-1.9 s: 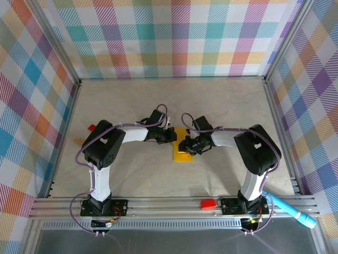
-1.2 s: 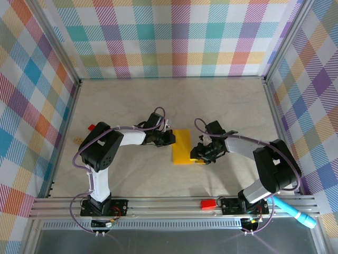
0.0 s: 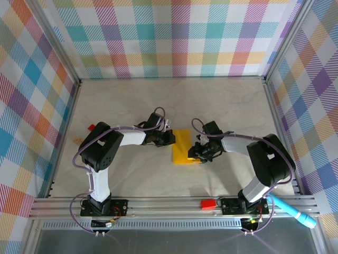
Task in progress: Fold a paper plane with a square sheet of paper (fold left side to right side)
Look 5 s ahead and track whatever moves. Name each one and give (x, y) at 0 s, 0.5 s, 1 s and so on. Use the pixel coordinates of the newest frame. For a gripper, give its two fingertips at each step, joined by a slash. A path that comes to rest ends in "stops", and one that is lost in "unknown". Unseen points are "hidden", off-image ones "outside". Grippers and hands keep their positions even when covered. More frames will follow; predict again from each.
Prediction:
robot's left gripper: (175, 142)/(175, 142) (175, 142)/(175, 142) (175, 142)/(175, 142) (175, 142)/(175, 142) (175, 142)/(175, 142) (171, 140)/(175, 139) (179, 153)/(186, 160) (184, 155)/(192, 164) (184, 156)/(188, 160) (186, 158)/(186, 158) (184, 158)/(184, 158)
robot's right gripper: (189, 159)/(193, 160) (188, 157)/(192, 159) (186, 155)/(190, 156) (186, 149)/(190, 151) (188, 148)/(189, 148) (188, 148)/(188, 148) (187, 147)/(187, 147) (186, 147)/(187, 147) (186, 146)/(186, 146) (185, 145)/(187, 147) (186, 128)/(190, 132)

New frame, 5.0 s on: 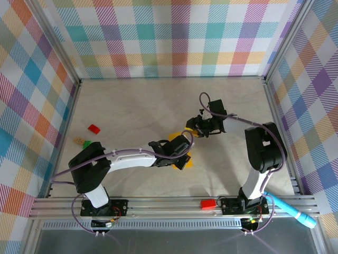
robot's left gripper: (184, 158)/(184, 158) (179, 153)/(179, 153) (180, 153)/(180, 153) (181, 153)/(181, 153) (179, 153)/(179, 153) (176, 153)/(176, 153) (174, 152)/(174, 152) stops
robot's right gripper: (186, 128)/(190, 132) (194, 139)/(195, 140) (187, 153)/(187, 153) (188, 158)/(189, 158) stops

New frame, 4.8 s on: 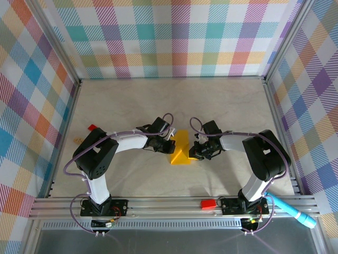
robot's left gripper: (173, 150)/(173, 150) (173, 150)/(173, 150) (173, 150)/(173, 150) (173, 150)/(173, 150) (173, 150)/(173, 150) (173, 150)/(173, 150) (171, 144)/(172, 145) (180, 154)/(180, 154) (180, 157)/(180, 157) (177, 158)/(177, 158) (176, 158)/(176, 158)
robot's right gripper: (190, 158)/(190, 158) (190, 158)/(190, 158) (185, 151)/(185, 151) (179, 151)/(179, 151) (179, 152)/(180, 152) stops

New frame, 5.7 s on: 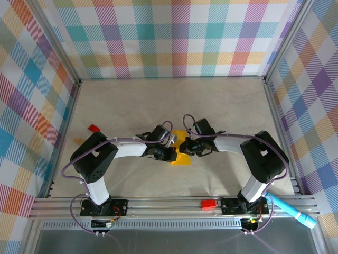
robot's right gripper: (180, 152)/(180, 152) (178, 154)/(179, 154) (179, 155)/(179, 155) (180, 154)/(180, 154) (187, 148)/(187, 148) (194, 143)/(194, 143) (180, 149)/(181, 149) (181, 153)/(181, 153) stops

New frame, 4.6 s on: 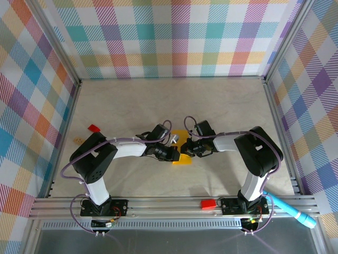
robot's left gripper: (179, 159)/(179, 159) (178, 160)/(178, 160) (176, 162)/(176, 162) (174, 163)/(174, 163) (170, 162)/(170, 162) (174, 159)/(174, 159) stops
robot's right gripper: (181, 154)/(181, 154) (181, 154)/(181, 154) (181, 154)/(181, 154) (180, 154)/(180, 154) (180, 154)/(180, 154) (180, 154)/(180, 154) (180, 153)/(180, 153) (179, 156)/(179, 156) (178, 157)/(178, 157) (180, 155)/(180, 155) (190, 146)/(191, 147)

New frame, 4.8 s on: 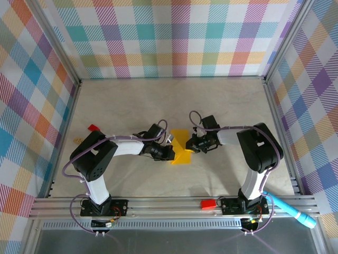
robot's left gripper: (174, 159)/(174, 159) (173, 158)/(174, 158) (175, 156)/(175, 156) (181, 153)/(181, 153) (180, 158)/(180, 158) (177, 161)/(177, 161) (173, 163)/(174, 163) (166, 145)/(170, 145) (171, 146)/(174, 146) (173, 141)/(173, 141) (173, 139)/(173, 139)
robot's right gripper: (186, 149)/(186, 150) (189, 143)/(189, 144) (183, 149)/(183, 149) (183, 149)/(183, 149) (183, 149)/(183, 149) (184, 148)/(184, 148) (183, 148)/(184, 148) (185, 139)/(192, 142) (189, 141)/(198, 145) (185, 139)/(193, 143) (180, 137)/(186, 142)

